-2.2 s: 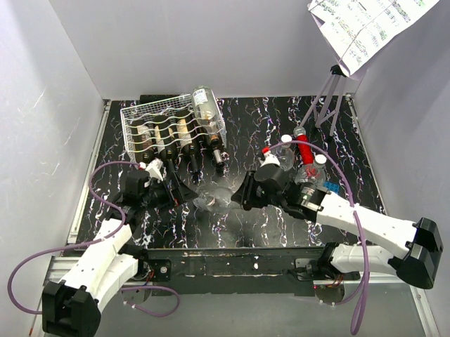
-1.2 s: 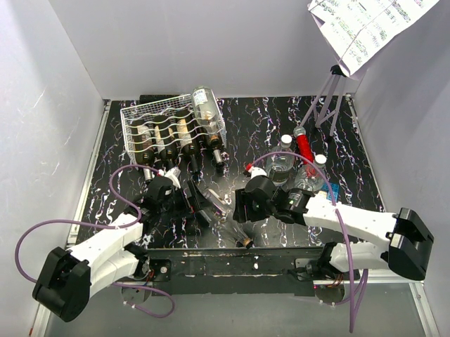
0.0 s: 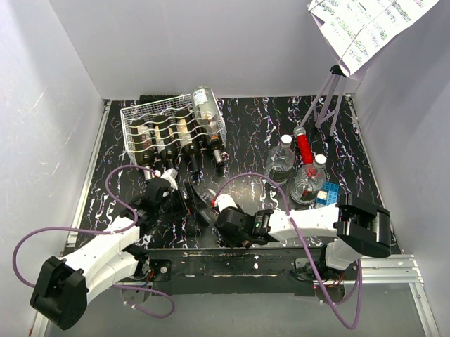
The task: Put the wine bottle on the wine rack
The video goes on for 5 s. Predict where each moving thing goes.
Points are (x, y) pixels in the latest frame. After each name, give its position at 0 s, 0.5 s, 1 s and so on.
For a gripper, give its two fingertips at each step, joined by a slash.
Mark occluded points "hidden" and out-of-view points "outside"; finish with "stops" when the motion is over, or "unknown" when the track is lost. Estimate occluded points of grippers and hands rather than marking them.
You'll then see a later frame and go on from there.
clear wine bottle with brown stopper: (219, 213) (217, 211) (217, 209) (214, 208) (213, 207) (212, 206) (211, 205) (210, 204) (208, 202) (210, 200) (211, 198)
robot's left gripper: (191, 212)/(208, 206) (189, 213)/(207, 207) (170, 180)/(188, 177) (161, 185)/(181, 182) (168, 195)/(187, 191) (170, 198)/(189, 194) (170, 198)/(189, 194) (170, 198)/(189, 195) stops
robot's right gripper: (228, 237)/(239, 227) (224, 236)/(234, 228) (234, 231)/(243, 224) (224, 219)/(233, 213) (228, 232)/(237, 226) (228, 239)/(237, 234) (218, 239)/(232, 230) (219, 234)/(228, 229) (222, 230)/(232, 225) (224, 223)/(234, 218) (223, 220)/(232, 215)

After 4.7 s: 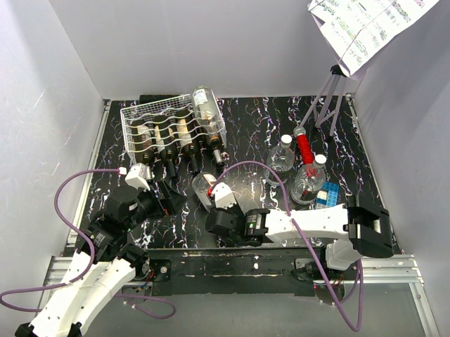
robot's left gripper: (168, 201)/(187, 197) (168, 201)/(187, 197) (168, 201)/(187, 197) (168, 201)/(187, 197) (168, 201)/(187, 197) (168, 201)/(187, 197) (170, 202)/(189, 197) (169, 199)/(188, 195) (179, 203)/(196, 196) (196, 198)/(211, 187) (200, 193)/(216, 179)
robot's right gripper: (224, 219)/(233, 214) (224, 225)/(233, 221) (223, 231)/(233, 226) (215, 225)/(232, 217) (217, 221)/(227, 216) (217, 217)/(227, 212) (226, 217)/(235, 212) (222, 213)/(231, 208) (221, 213)/(230, 208) stops

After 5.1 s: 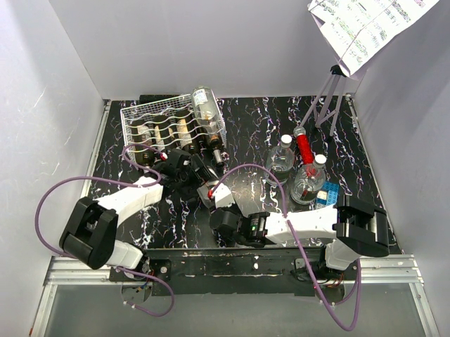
clear wine bottle with brown stopper: (212, 194) (210, 194) (205, 192) (203, 184) (199, 160) (185, 134) (177, 121) (177, 118) (179, 119) (181, 121) (183, 119)
robot's left gripper: (201, 193)/(217, 179) (204, 191)/(217, 180) (195, 189)/(211, 178) (187, 175)/(204, 163) (184, 151)/(203, 140) (179, 130)/(197, 119) (173, 114)/(190, 106) (168, 112)/(188, 104) (169, 113)/(189, 106) (169, 113)/(188, 106) (142, 115)/(157, 104)
robot's right gripper: (220, 216)/(228, 210) (221, 217)/(230, 211) (214, 215)/(223, 209) (208, 203)/(217, 197) (204, 182)/(214, 176) (195, 156)/(205, 152) (187, 140)/(196, 136) (184, 138)/(193, 134) (186, 140)/(195, 137) stops

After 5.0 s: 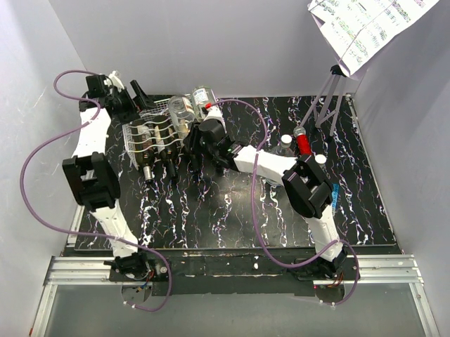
clear bottle with white cap: (280, 164) (280, 164) (280, 164) (280, 164) (280, 164) (280, 164) (280, 164) (279, 164) (268, 175) (261, 182) (258, 182)
robot's left gripper: (143, 116)/(157, 105) (131, 117)/(150, 108) (135, 133)/(153, 121) (138, 137)/(156, 129) (182, 142)/(199, 143) (187, 152)/(204, 150) (187, 155)/(205, 153) (188, 162)/(205, 160) (208, 175)/(225, 179) (235, 179)/(250, 193) (245, 179)/(255, 201)
robot's right gripper: (186, 139)/(194, 140) (183, 137)/(191, 138) (180, 135)/(198, 136) (194, 130)/(216, 130) (277, 130)/(306, 132) (276, 145)/(301, 143) (280, 148)/(292, 147) (280, 148)/(291, 147) (273, 156)/(284, 154) (262, 167)/(273, 164) (261, 167)/(272, 164)

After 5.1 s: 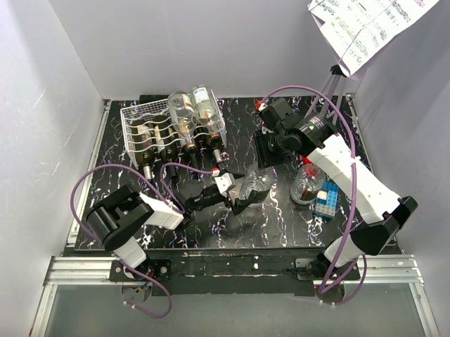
clear bottle with white cap: (258, 182) (262, 182) (266, 184) (267, 187) (264, 196) (262, 200) (265, 199) (265, 199) (261, 202) (253, 202) (245, 203)
robot's left gripper: (247, 177)/(257, 200) (255, 175)/(263, 198) (260, 178)/(267, 200) (263, 178)/(267, 202) (261, 186)/(264, 209) (258, 192)/(262, 214) (264, 191)/(267, 213) (263, 193)/(266, 211) (258, 197)/(261, 216) (248, 196)/(254, 215) (240, 194)/(247, 213)
robot's right gripper: (260, 166)/(271, 164) (263, 167)/(274, 164) (265, 169)/(276, 165) (267, 173)/(277, 169) (264, 183)/(273, 178) (261, 189)/(269, 184) (262, 185)/(271, 180) (261, 184)/(271, 180) (256, 188)/(267, 183) (244, 189)/(261, 181) (250, 179)/(269, 171)

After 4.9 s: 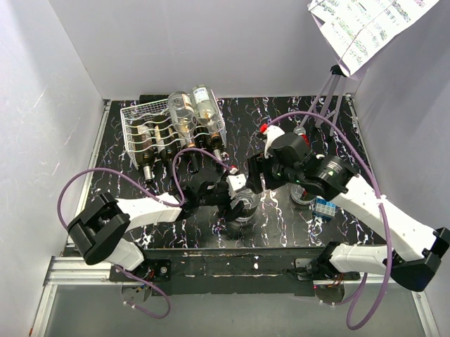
clear bottle with white cap: (246, 203) (242, 203) (238, 204) (236, 205) (234, 206) (228, 204) (215, 205) (206, 206) (221, 186) stops
robot's left gripper: (241, 194)/(248, 213) (236, 194)/(243, 214) (232, 194)/(239, 214) (228, 197)/(235, 217) (227, 198)/(233, 218) (223, 195)/(231, 218) (210, 185)/(226, 204) (193, 198)/(215, 200) (184, 201)/(207, 199) (184, 201)/(207, 198) (183, 198)/(205, 195)
robot's right gripper: (247, 183)/(266, 175) (249, 165)/(269, 162) (248, 185)/(265, 181) (244, 190)/(259, 187) (245, 191)/(255, 189) (247, 191)/(255, 191) (239, 194)/(246, 193) (234, 214)/(240, 211) (244, 219)/(251, 215) (243, 224)/(254, 217) (238, 218)/(249, 210)

